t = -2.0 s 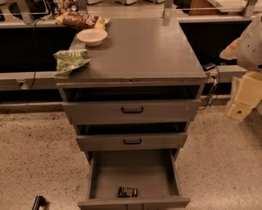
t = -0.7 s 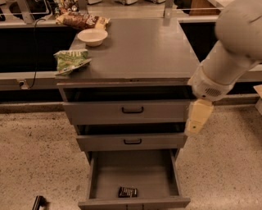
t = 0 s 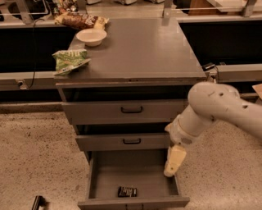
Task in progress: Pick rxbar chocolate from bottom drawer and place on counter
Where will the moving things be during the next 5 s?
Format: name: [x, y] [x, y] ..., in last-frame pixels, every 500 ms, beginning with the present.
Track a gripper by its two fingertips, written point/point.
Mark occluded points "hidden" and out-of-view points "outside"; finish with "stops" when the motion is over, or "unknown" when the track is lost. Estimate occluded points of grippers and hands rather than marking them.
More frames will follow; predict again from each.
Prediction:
robot gripper: [165, 129]/[167, 175] [157, 129]/[160, 173] [142, 137]/[149, 178] [133, 134]/[138, 175] [133, 135]/[139, 175] [130, 140]/[136, 179] [128, 141]/[134, 180] [129, 149]/[133, 180] [129, 157]/[132, 180] [131, 155]/[134, 185] [133, 154]/[136, 189]

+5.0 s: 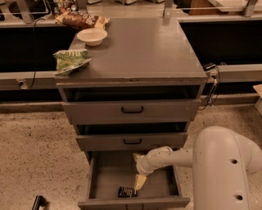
black rxbar chocolate bar: [128, 192] [128, 192] [128, 192] [128, 192] [128, 192] [127, 191] [126, 188] [126, 188] [128, 187] [127, 180] [130, 171]
robot gripper: [133, 154]/[136, 189] [134, 160]/[135, 191] [133, 167]/[133, 188] [131, 171]/[132, 192] [129, 175]/[130, 195] [128, 178]/[129, 195] [127, 180]/[127, 194] [127, 180]/[127, 194] [128, 180]/[129, 192] [128, 173]/[128, 186] [131, 165]/[131, 178]

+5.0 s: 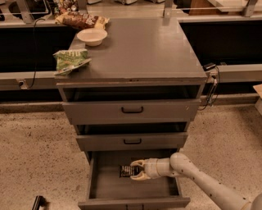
black rxbar chocolate bar: [130, 171] [129, 173] [133, 173] [144, 171] [156, 164] [160, 152] [164, 137] [161, 114] [159, 92] [156, 89] [151, 78]
robot gripper: [131, 165]/[131, 178] [130, 166]/[131, 179] [133, 166]/[135, 179] [144, 163]/[146, 177] [155, 156]/[160, 171] [158, 142]/[165, 158] [162, 128]/[168, 144] [160, 105]/[164, 121] [157, 83]/[160, 99] [155, 80]/[158, 96] [153, 70]/[153, 84]

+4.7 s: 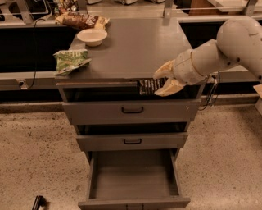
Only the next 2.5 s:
black rxbar chocolate bar: [154, 86] [150, 74] [149, 65] [149, 61] stops
robot gripper: [154, 78]/[155, 93] [153, 66]/[152, 79] [154, 58]/[150, 70] [154, 55]/[149, 65] stops

